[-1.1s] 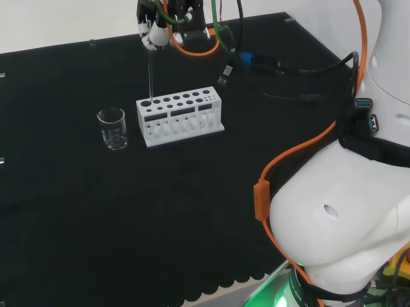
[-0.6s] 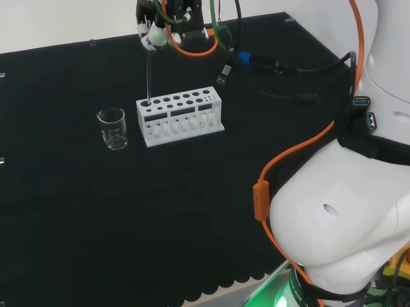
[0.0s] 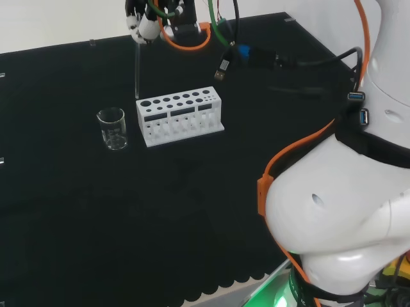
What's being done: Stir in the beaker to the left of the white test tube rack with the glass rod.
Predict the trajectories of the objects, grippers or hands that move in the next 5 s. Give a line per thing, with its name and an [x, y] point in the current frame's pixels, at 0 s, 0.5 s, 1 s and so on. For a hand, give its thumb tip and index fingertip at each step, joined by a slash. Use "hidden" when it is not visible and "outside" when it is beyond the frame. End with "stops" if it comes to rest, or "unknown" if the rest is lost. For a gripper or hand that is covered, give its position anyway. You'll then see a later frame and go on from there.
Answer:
glass rod: [138, 58] [125, 63] [112, 68] [106, 71] [105, 71] [104, 72] [104, 72] [103, 73] [109, 81] [113, 87] [112, 90]
five-fingered robot hand: [142, 40]/[136, 40] [129, 45]/[122, 45] [116, 50]/[109, 50] [109, 53]/[102, 52] [108, 53]/[101, 53] [107, 54]/[100, 53] [106, 55]/[99, 54] [106, 56]/[99, 55] [111, 64]/[104, 63] [114, 70]/[108, 69] [114, 73]/[107, 71]

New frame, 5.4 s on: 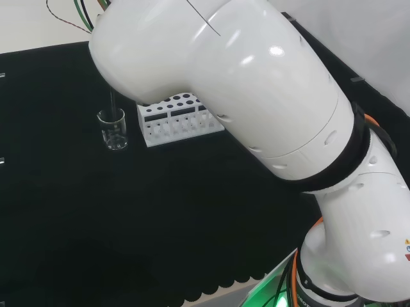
glass rod: [112, 93] [113, 92] [113, 92] [113, 91] [111, 89] [111, 90] [109, 94] [109, 97] [115, 93] [115, 98] [111, 101]
five-fingered robot hand: [113, 75]/[107, 74] [114, 75]/[108, 73] [114, 74]/[108, 73] [114, 73]/[108, 71] [113, 71]/[106, 70] [112, 72]/[106, 71] [110, 76]/[104, 75] [110, 79]/[104, 77] [116, 75]/[110, 74] [117, 81]/[110, 79] [112, 83]/[106, 82]

